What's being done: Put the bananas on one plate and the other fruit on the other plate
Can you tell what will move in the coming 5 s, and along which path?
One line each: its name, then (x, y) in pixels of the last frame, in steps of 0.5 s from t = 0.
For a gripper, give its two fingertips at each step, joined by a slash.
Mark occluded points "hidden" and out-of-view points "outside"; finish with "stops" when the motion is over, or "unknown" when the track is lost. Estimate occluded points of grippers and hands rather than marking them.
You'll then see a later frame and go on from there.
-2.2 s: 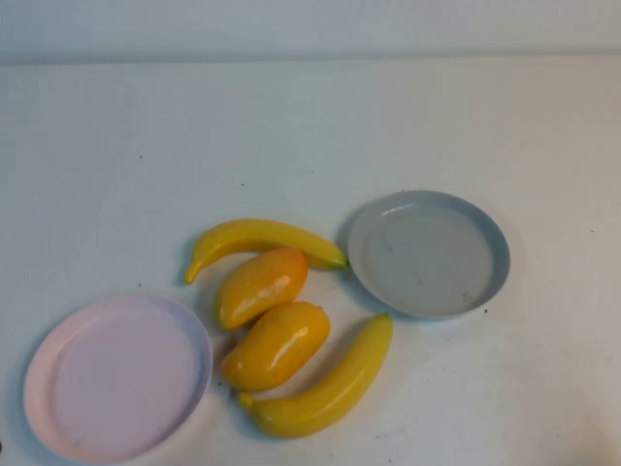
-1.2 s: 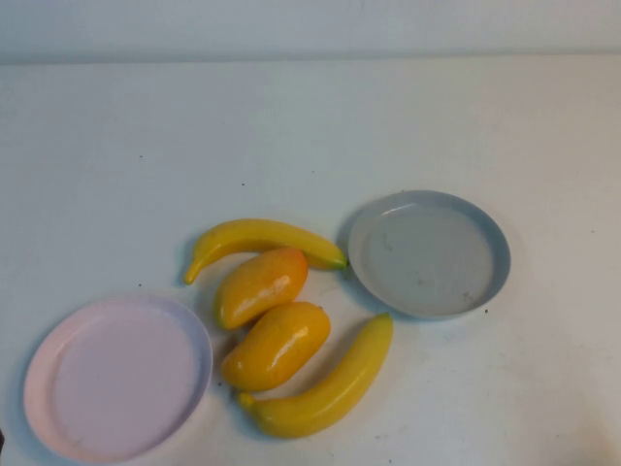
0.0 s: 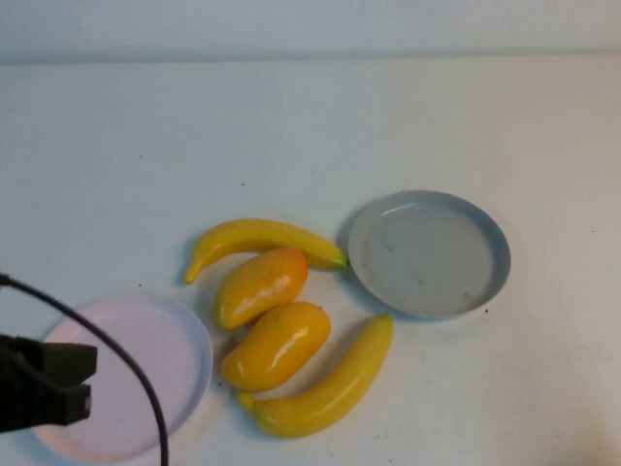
orange-tipped mango: (260, 287) (260, 287) (260, 287) (260, 287) (256, 286) (252, 286) (208, 280) (148, 312) (109, 369) (117, 371) (122, 370)
robot's left gripper: (85, 362)/(85, 362) (180, 262)/(180, 262) (261, 250)/(276, 262) (241, 246)/(281, 285) (244, 253)/(281, 290) (247, 269)/(279, 301) (234, 234)/(277, 260) (113, 326)/(159, 360) (89, 345)/(137, 369) (86, 302)/(148, 329) (240, 277)/(288, 327)

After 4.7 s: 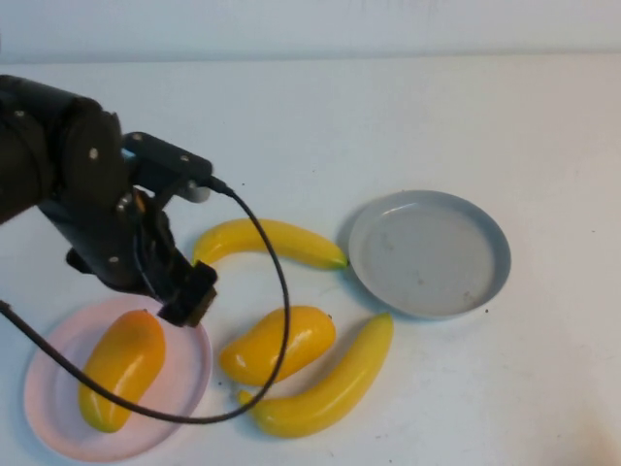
orange-tipped mango: (122, 370) (121, 370) (121, 370) (121, 370) (121, 370) (120, 370) (116, 368) (110, 365) stops
yellow mango: (278, 346) (278, 346) (278, 346) (271, 319) (231, 328) (185, 348) (167, 360) (170, 366) (171, 370) (173, 375) (174, 379)
robot's left gripper: (131, 282)/(189, 314) (254, 297)/(297, 349) (252, 326)/(283, 380) (249, 317)/(278, 357) (194, 329)/(240, 363) (158, 366)/(207, 393) (137, 364)/(188, 384) (143, 366)/(194, 386) (143, 375)/(194, 396) (135, 358)/(195, 381) (129, 305)/(132, 306)

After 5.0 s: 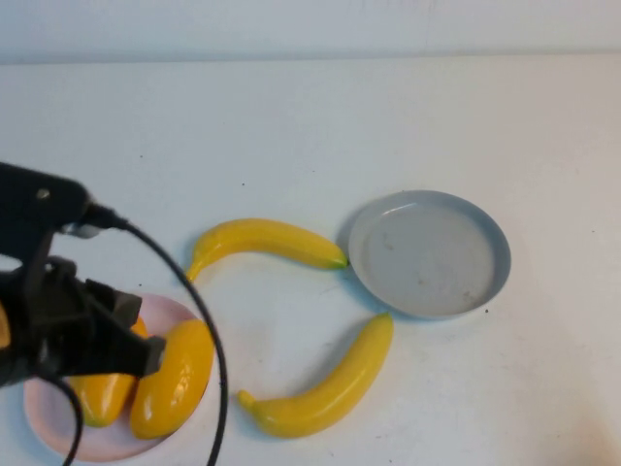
robot's left gripper: (129, 305)/(132, 306) (74, 369)/(74, 369) (81, 382)/(81, 382) outside outside stops
robot's right gripper: outside outside outside outside outside outside outside outside outside (580, 359)/(580, 359) (394, 332)/(394, 332)

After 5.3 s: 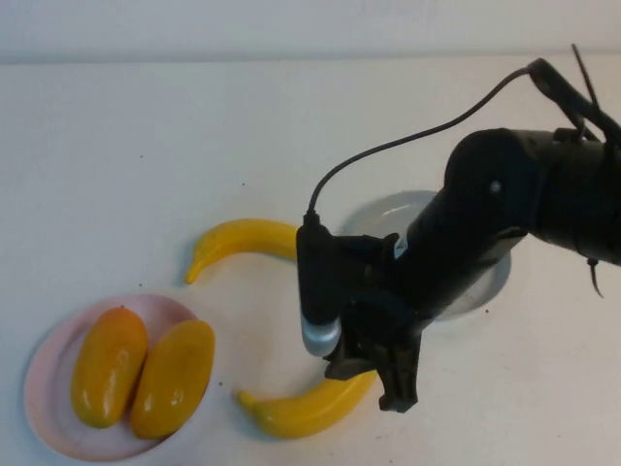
yellow banana: (328, 390) (328, 390) (337, 378) (393, 303) (445, 242) (448, 251) stops
green-tipped banana: (263, 243) (263, 243) (263, 243) (263, 243) (263, 243) (263, 243) (263, 243) (263, 243) (264, 243) (273, 212) (285, 173)
robot's right gripper: (336, 369)/(335, 360) (347, 399)/(328, 348) (361, 411)/(343, 371) (370, 295)/(375, 265) (424, 266)/(447, 253) (421, 259)/(454, 241) (329, 187)/(349, 157) (288, 231)/(302, 199) (289, 252)/(302, 223) (290, 252)/(299, 232) (277, 194)/(295, 181)

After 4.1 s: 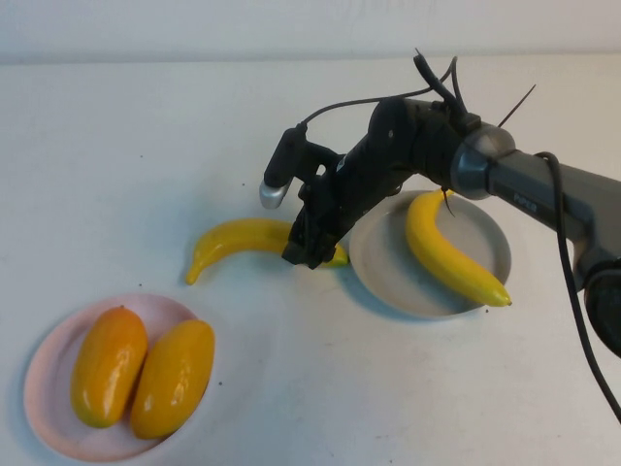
green-tipped banana: (264, 243) (276, 204) (287, 165) (307, 149) (359, 222) (368, 235) (384, 243) (400, 258) (405, 269) (400, 270) (400, 270)
robot's right gripper: (289, 255)/(302, 227) (288, 250)/(298, 231) (285, 179)/(305, 166) (325, 154)/(352, 147) (385, 255)/(413, 247) (385, 257)/(412, 250) (399, 261)/(428, 254) (402, 273)/(440, 266) (406, 230)/(417, 228) (526, 201)/(526, 201) (617, 285)/(617, 285)

